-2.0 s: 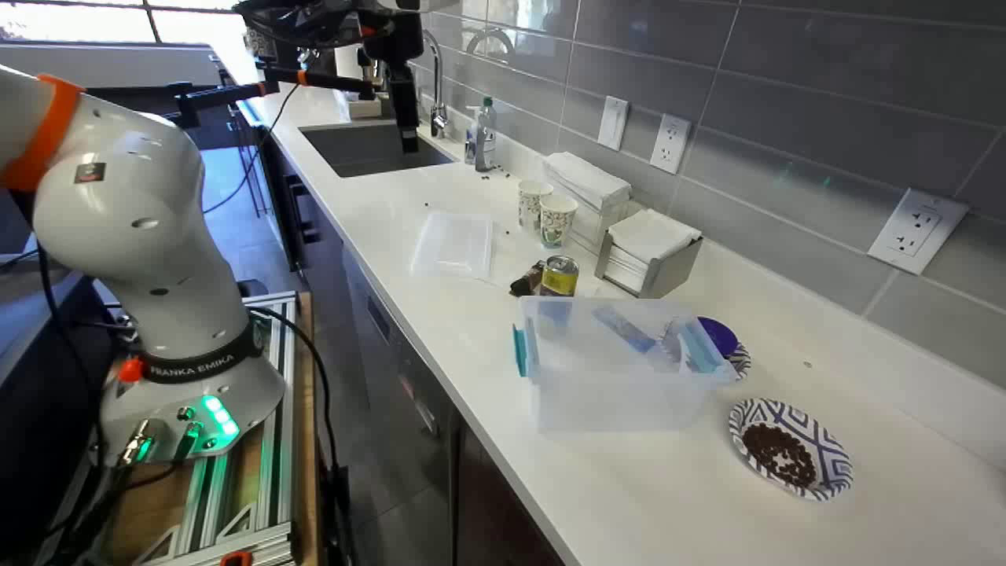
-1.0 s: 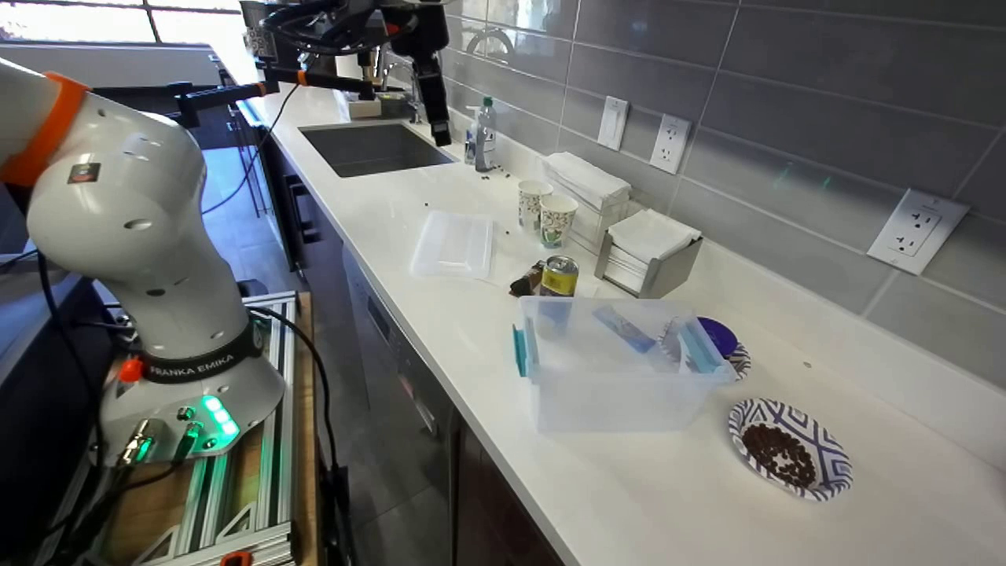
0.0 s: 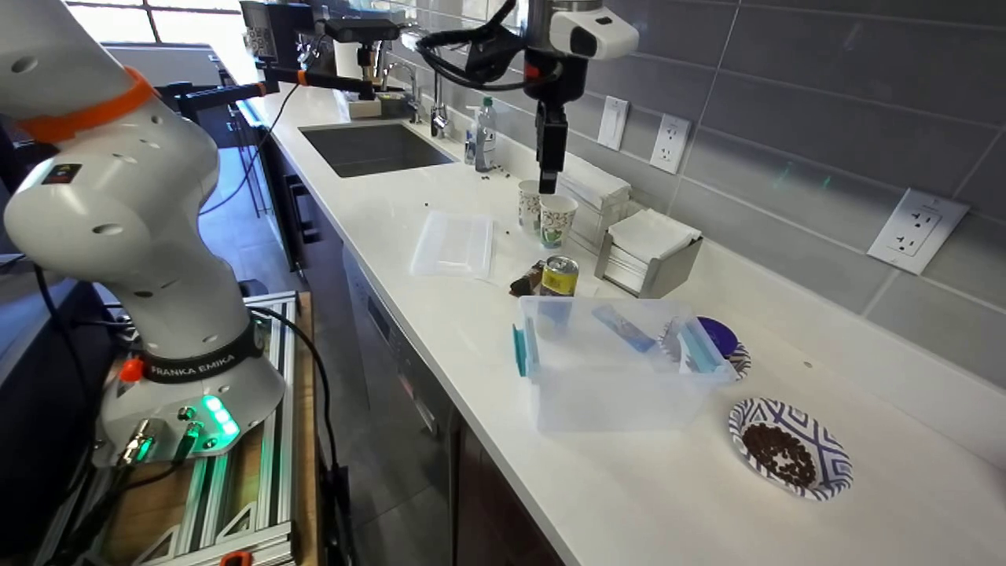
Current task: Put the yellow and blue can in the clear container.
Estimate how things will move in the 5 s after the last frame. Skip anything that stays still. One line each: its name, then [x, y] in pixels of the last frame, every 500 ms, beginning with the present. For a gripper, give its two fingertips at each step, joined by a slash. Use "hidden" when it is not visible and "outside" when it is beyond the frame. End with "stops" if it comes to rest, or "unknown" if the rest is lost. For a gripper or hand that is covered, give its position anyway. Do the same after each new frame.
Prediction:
gripper: [547, 193]/[543, 164] [571, 239]/[558, 210] [585, 256]/[566, 224] [563, 283]/[541, 251] [556, 293]/[527, 262] [562, 286]/[530, 258] [570, 290]/[535, 263] [576, 296]/[539, 270] [576, 301]/[538, 275] [566, 301]/[540, 284] [562, 293]/[536, 277]

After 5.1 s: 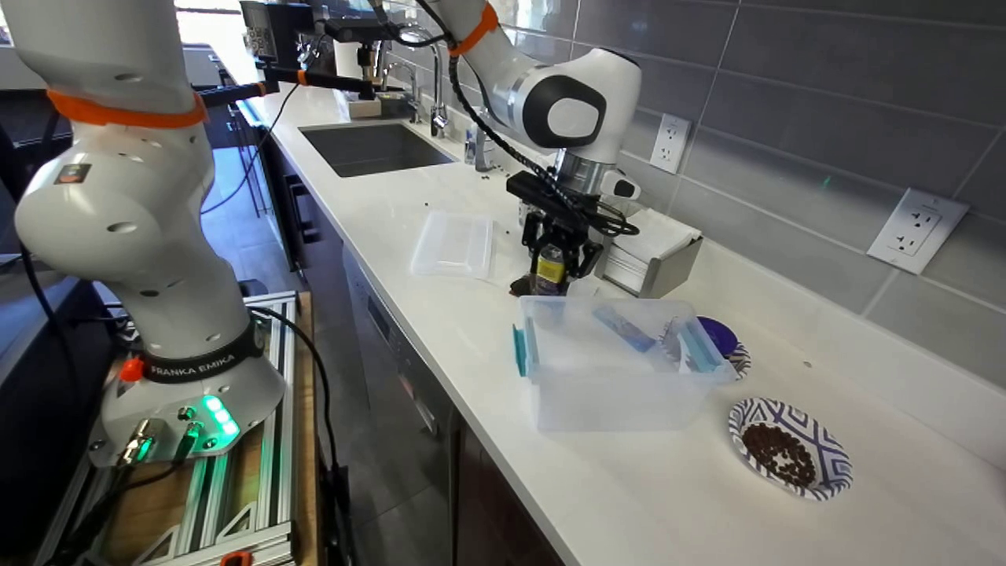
yellow and blue can: [550, 286] [560, 243] [577, 197] [602, 172] [608, 174] [645, 192] [663, 226] [665, 266] [664, 298] [656, 330] [651, 347]
gripper: [561, 291]/[536, 275] [559, 249]/[536, 233] [574, 196]/[558, 179] [599, 171]/[592, 151] [602, 179]/[597, 157] [633, 193]/[637, 171] [649, 226]/[659, 204] [652, 267]/[660, 243] [654, 300]/[659, 274] [650, 335]/[653, 307] [648, 354]/[649, 327]

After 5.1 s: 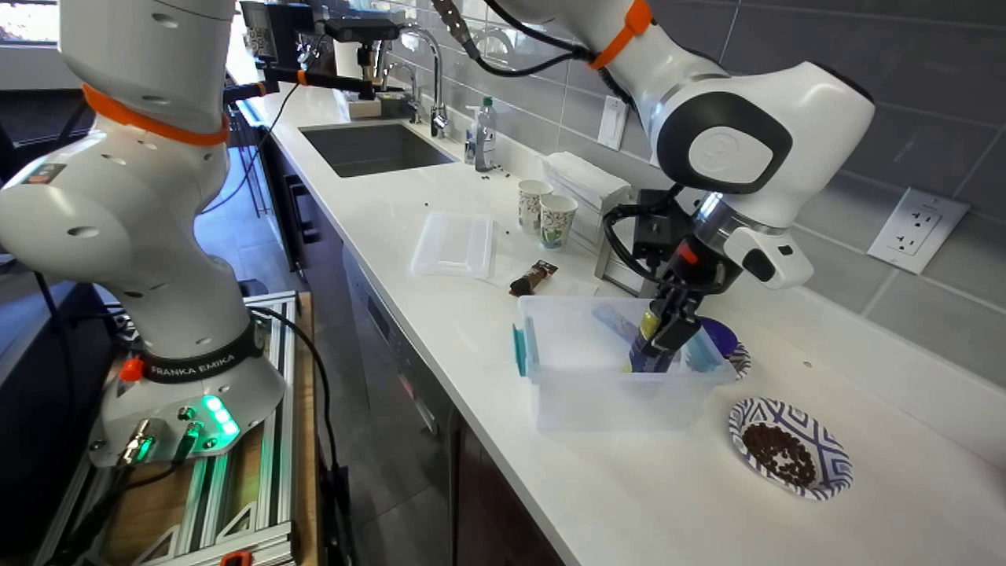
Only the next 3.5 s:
gripper: [648, 355]/[648, 327] [645, 357]/[645, 330] [650, 357]/[648, 322] [654, 334]/[647, 295] [618, 298]/[596, 265] [600, 280]/[572, 251] [600, 282]/[572, 252] [642, 265]/[606, 239]

